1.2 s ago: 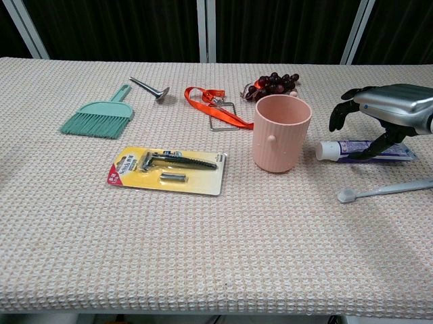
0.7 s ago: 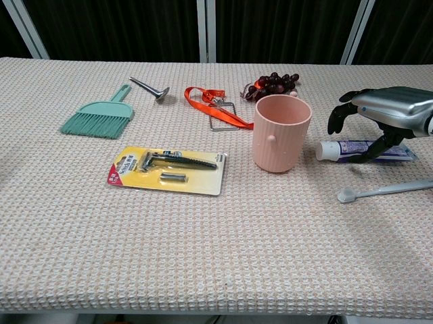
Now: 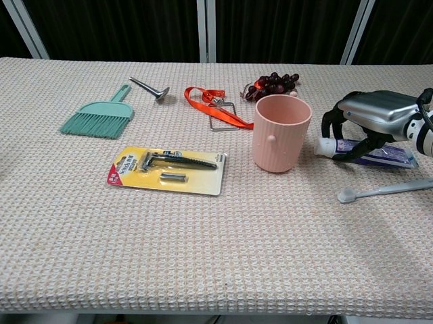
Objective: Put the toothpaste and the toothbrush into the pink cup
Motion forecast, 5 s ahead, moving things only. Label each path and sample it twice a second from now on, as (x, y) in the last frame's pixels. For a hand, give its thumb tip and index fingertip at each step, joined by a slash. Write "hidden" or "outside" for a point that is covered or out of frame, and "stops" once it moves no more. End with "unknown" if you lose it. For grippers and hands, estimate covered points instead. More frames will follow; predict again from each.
purple toothpaste tube: (365, 153) (378, 88) (335, 28) (276, 65) (271, 104) (270, 121) (272, 125) (276, 123) stops
pink cup: (281, 134) (281, 134) (281, 134) (282, 134) (282, 137) (280, 140) (282, 141) (286, 141) stops
five-fingered robot hand: (334, 158)/(326, 138) (352, 134)/(346, 113) outside (262, 41)/(272, 24) (254, 88)/(261, 64) (254, 112)/(260, 86) (261, 120)/(261, 90) (279, 105)/(275, 66) (345, 95)/(337, 48) (396, 149)/(379, 108) (401, 200)/(384, 175)

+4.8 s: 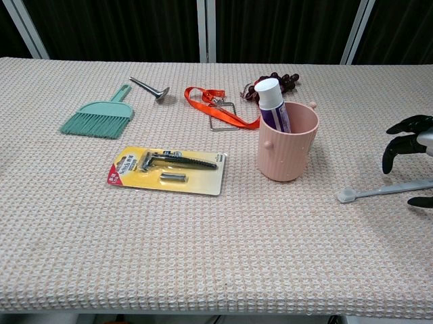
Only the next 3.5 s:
light grey toothbrush: (390, 190) (390, 190) (387, 188) (401, 104) (349, 49) (296, 55) (314, 116) (313, 116)
five-fingered robot hand: (409, 202)/(386, 171) (390, 198)/(381, 180) (381, 194)/(379, 184) (396, 113)/(398, 98) (346, 49)/(343, 38) (293, 60)/(292, 49) (342, 79)/(363, 17) outside

